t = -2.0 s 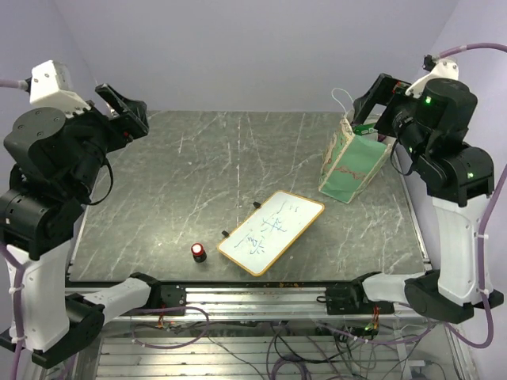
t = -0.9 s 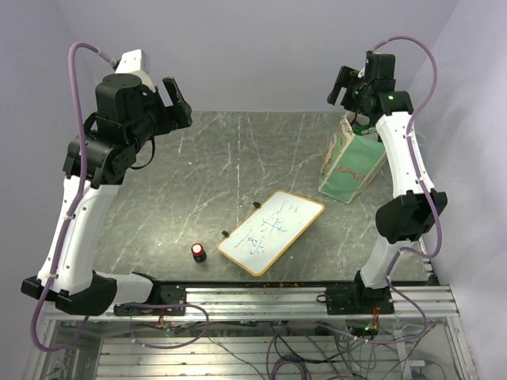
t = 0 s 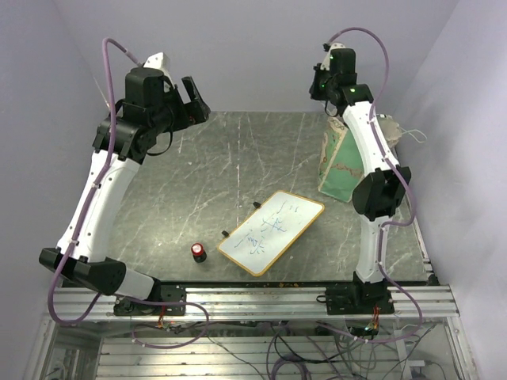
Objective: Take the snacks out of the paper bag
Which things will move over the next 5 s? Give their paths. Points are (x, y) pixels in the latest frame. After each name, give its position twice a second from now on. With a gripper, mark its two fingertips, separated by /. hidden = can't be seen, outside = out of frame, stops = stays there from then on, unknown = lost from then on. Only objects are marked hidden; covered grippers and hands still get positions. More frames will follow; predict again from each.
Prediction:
green paper bag: (353, 157) (327, 144) (287, 136) (261, 131) stops
robot's left gripper: (181, 117)/(209, 109) (176, 124)/(203, 113) (164, 141)/(191, 130) (161, 151)/(188, 141) (161, 152)/(187, 141) (195, 128)/(219, 117) (206, 115)/(224, 99) (216, 116)/(228, 100) (224, 101)/(230, 89) (227, 98)/(229, 92) (229, 95)/(229, 95)
robot's right gripper: (309, 91)/(311, 91) (273, 86)/(274, 86) (224, 92)/(225, 92) (193, 102)/(195, 102) (201, 106)/(222, 102) (247, 106)/(278, 95) (312, 90)/(335, 99) (293, 85)/(300, 98) (294, 68)/(297, 76) (293, 79)/(297, 90) (296, 74)/(298, 82)

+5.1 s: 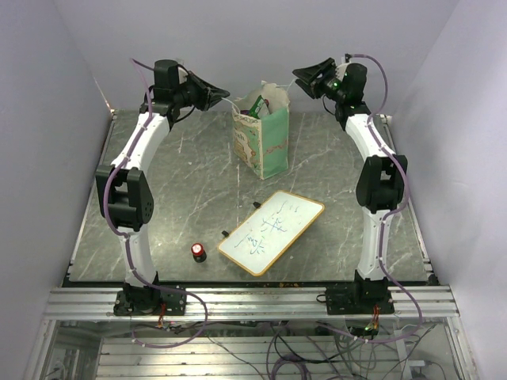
green paper bag: (261, 131) (259, 131) (233, 129) (149, 136) (158, 148) (166, 153) (169, 157) (173, 167) (179, 174) stops
purple candy packet: (253, 116) (253, 116) hidden (153, 121) hidden (177, 147) (180, 154) (185, 162) (194, 174) stops
green and yellow candy packet: (257, 112) (256, 112) (231, 112) (156, 126) (168, 144) (175, 154) (179, 164) (183, 176) (190, 184) stops
green and yellow candy packet: hidden hidden hidden hidden hidden hidden hidden (181, 182) (187, 189) stops
robot's left gripper: (230, 94)/(230, 94) (230, 90)/(230, 90) (196, 85)/(196, 85) (129, 68)/(129, 68) (167, 85)/(167, 85) (188, 111)/(188, 111) (178, 141)/(178, 141) (178, 153)/(178, 153) (183, 153)/(183, 153) (183, 151)/(183, 151) (183, 148)/(183, 148)
robot's right gripper: (294, 72)/(296, 81) (288, 72)/(290, 78) (260, 78)/(260, 79) (194, 121)/(194, 122) (204, 136)/(204, 136) (202, 171)/(202, 170) (200, 192)/(201, 191) (211, 202)/(214, 199) (214, 191)/(233, 175) (194, 188)/(207, 176) (198, 176)/(205, 170)

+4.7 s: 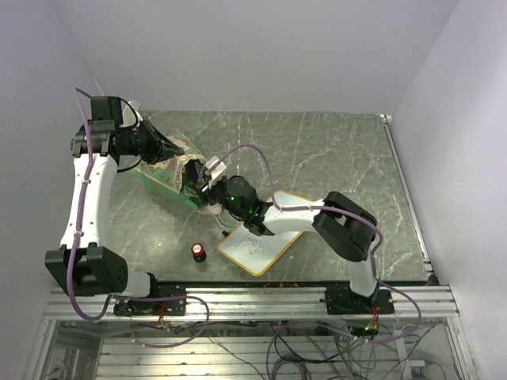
purple candy packet: (194, 175) (193, 174) (193, 173) (194, 173) (202, 178) (223, 176) (263, 160) (304, 144) (320, 150) (334, 159) hidden
robot's left gripper: (183, 151)/(183, 151) (184, 147)/(184, 147) (184, 145)/(184, 145) (185, 141)/(185, 141) (186, 140)/(186, 140) (184, 138)/(184, 138) stops
robot's right gripper: (193, 184)/(202, 176) (196, 177)/(205, 170) (191, 170)/(200, 164) (197, 172)/(198, 171) (200, 169)/(201, 168) (223, 189)/(224, 187) (280, 161)/(281, 160) (313, 137)/(314, 137) (325, 139)/(331, 148) (353, 154)/(369, 173) (292, 157)/(315, 159)

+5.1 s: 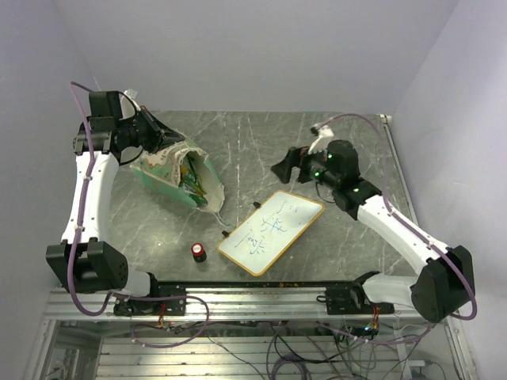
green and yellow candy packet: (189, 179) (190, 180) (191, 181) (191, 182) (191, 183) (194, 185) (202, 194) (225, 200) (302, 147) (334, 145) (333, 156)
robot's left gripper: (183, 137)/(183, 137) (182, 140)/(182, 140) (183, 152)/(183, 152) (184, 154)/(184, 154) stops
robot's right gripper: (271, 168)/(293, 162) (212, 198)/(222, 180) (194, 197)/(199, 184) (189, 189)/(194, 179) (186, 180)/(191, 172) (192, 180)/(193, 177) (202, 194)/(204, 191) (229, 210)/(230, 207) (301, 149)/(303, 147) (348, 140)/(350, 140) (329, 154)/(331, 153)

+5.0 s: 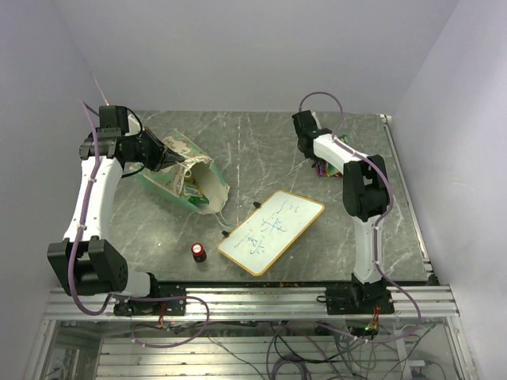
green and yellow candy packet: (189, 188) (189, 188) (189, 188) (189, 188) (189, 188) (187, 188) (186, 188) (190, 187) (208, 184) (254, 176) (318, 149)
robot's left gripper: (183, 159)/(183, 159) (183, 161)/(183, 161) (181, 165)/(181, 165) (179, 166)/(179, 166) (179, 165)/(179, 165) (178, 168)/(178, 168) (178, 170)/(178, 170) (179, 168)/(179, 168) (181, 166)/(181, 166) stops
robot's right gripper: (326, 155)/(329, 154) (305, 145)/(332, 141) (210, 206)/(216, 185) (197, 205)/(199, 188) (200, 207)/(201, 192) (199, 199)/(201, 187) (197, 193)/(198, 191) (204, 192)/(204, 191) (220, 197)/(220, 196) (270, 177)/(271, 176) (340, 135)/(342, 135)

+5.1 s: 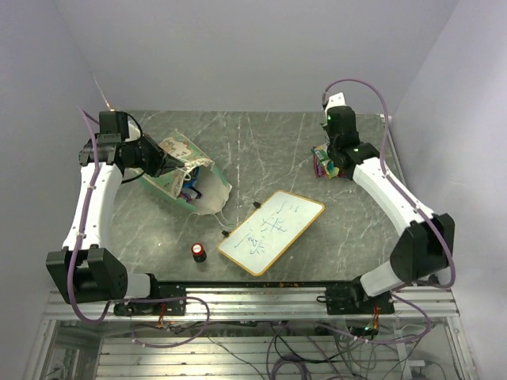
green and yellow candy packet: (337, 141) (335, 148) (333, 153) stops
robot's left gripper: (183, 164)/(183, 164) (183, 161)/(183, 161) (184, 161)/(184, 161) (184, 161)/(184, 161) (183, 160)/(183, 160) (183, 165)/(183, 165) (182, 172)/(182, 172) (182, 175)/(182, 175) (182, 178)/(182, 178) (181, 173)/(181, 173) (181, 167)/(181, 167)
robot's right gripper: (350, 137)/(352, 136) (352, 144)/(353, 144) (340, 150)/(341, 150) (329, 164)/(330, 164) (312, 161)/(330, 156) (223, 205)/(229, 187) (195, 208)/(195, 198) (188, 209)/(189, 192) (182, 196)/(182, 192) (195, 195)/(196, 192) (205, 197)/(206, 194)

